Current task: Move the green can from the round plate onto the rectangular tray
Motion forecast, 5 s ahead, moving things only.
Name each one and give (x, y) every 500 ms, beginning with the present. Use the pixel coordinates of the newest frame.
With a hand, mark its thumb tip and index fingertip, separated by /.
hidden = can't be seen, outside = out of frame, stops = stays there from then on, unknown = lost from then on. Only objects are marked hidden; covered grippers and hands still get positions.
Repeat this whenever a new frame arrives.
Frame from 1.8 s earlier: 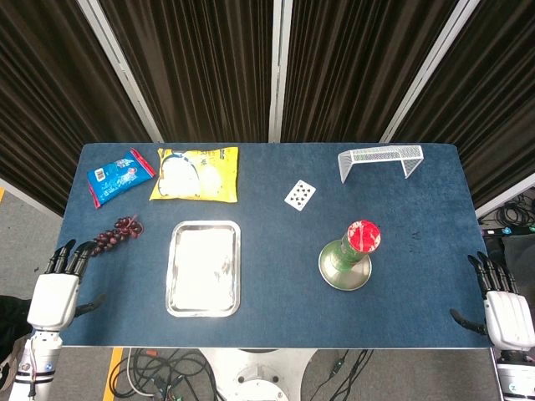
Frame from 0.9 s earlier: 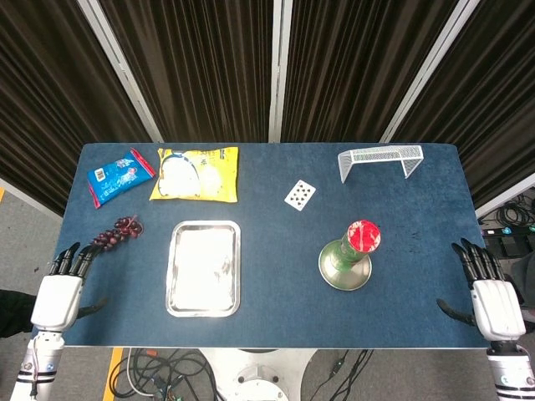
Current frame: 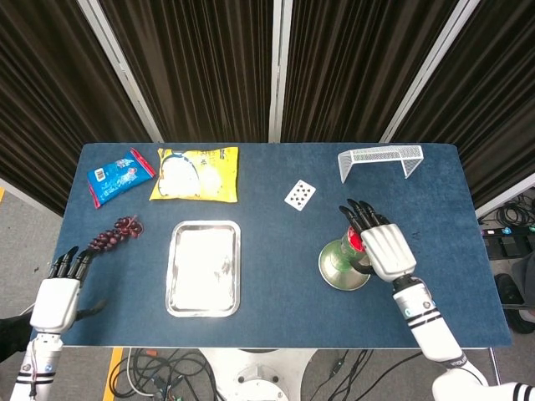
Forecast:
green can with red lid: (354, 246) (352, 249) (349, 242) (312, 226) (270, 223) (266, 222) (264, 217) stops
left robot hand: (106, 301)/(93, 251) (103, 301)/(91, 251) (102, 302)/(91, 251) (102, 304)/(93, 253) (105, 308)/(95, 256) (103, 308)/(93, 256) (106, 305)/(96, 254) (138, 297)/(139, 241) (181, 285)/(193, 233) (204, 279)/(217, 239) (214, 276)/(226, 247)
right robot hand: (351, 263)/(339, 207) (348, 255)/(338, 217) (346, 246)/(339, 218) (309, 229)/(301, 202) (263, 227)/(252, 201) (262, 229)/(246, 197) (269, 231)/(246, 180) (321, 229)/(305, 168) (390, 241)/(392, 179) (424, 250)/(437, 189) (439, 248)/(459, 188)

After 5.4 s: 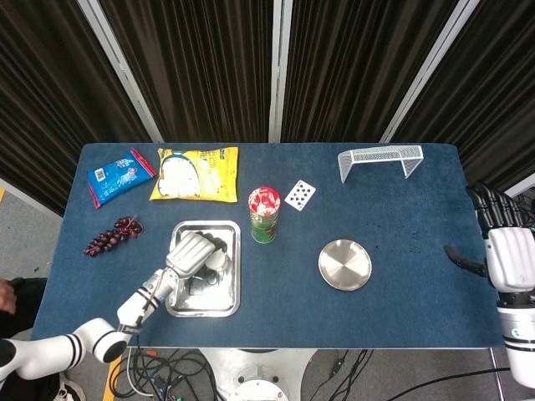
green can with red lid: (264, 215) (264, 215) (264, 215) (264, 215) (264, 215) (264, 215) (264, 215) (264, 215) (265, 216) (265, 218) (237, 220)
small white cup: (215, 260) (240, 272) (277, 285) (287, 286) stops
left robot hand: (215, 275)/(226, 247) (236, 286)/(251, 258) (270, 297)/(291, 274) (279, 297)/(301, 275) (256, 285)/(277, 261) (209, 254)/(221, 221) (200, 232)/(222, 179) (246, 231)/(280, 184) (258, 229)/(288, 191) (257, 227)/(278, 197) (228, 229)/(250, 199)
right robot hand: (445, 246)/(466, 187) (449, 245)/(476, 189) (461, 244)/(493, 187) (467, 245)/(501, 189) (473, 244)/(507, 187) (473, 243)/(505, 186) (465, 243)/(497, 187) (464, 242)/(495, 186) (464, 243)/(495, 187) stops

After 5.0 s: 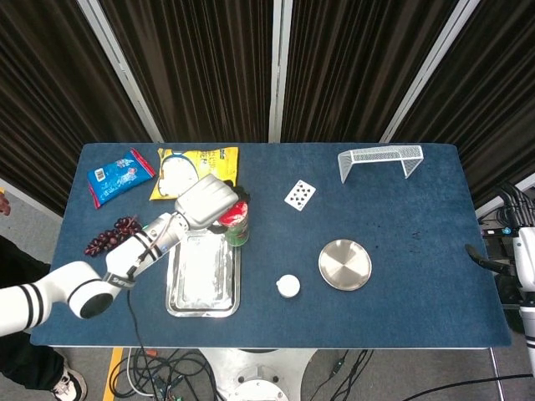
green can with red lid: (235, 221) (212, 232) (208, 232) stops
small white cup: (288, 286) (288, 286) (288, 286) (288, 286) (288, 286) (288, 286) (289, 286) (291, 286) (311, 271) (344, 261) (346, 261)
left robot hand: (226, 229)/(248, 199) (202, 241)/(222, 207) (191, 242)/(216, 202) (153, 245)/(175, 195) (106, 260)/(114, 206) (95, 274)/(94, 226) (86, 280)/(83, 230) (84, 282)/(79, 234) (83, 284)/(79, 236) (85, 286)/(82, 238) (85, 293)/(82, 244)
right robot hand: (466, 246)/(497, 190) (461, 245)/(491, 189) (459, 245)/(489, 187) (438, 254)/(454, 197) (382, 276)/(374, 223) (320, 296)/(294, 253) (294, 302)/(270, 269) (295, 301)/(278, 275) (314, 285)/(299, 258) (345, 275)/(334, 246) (367, 276)/(359, 232)

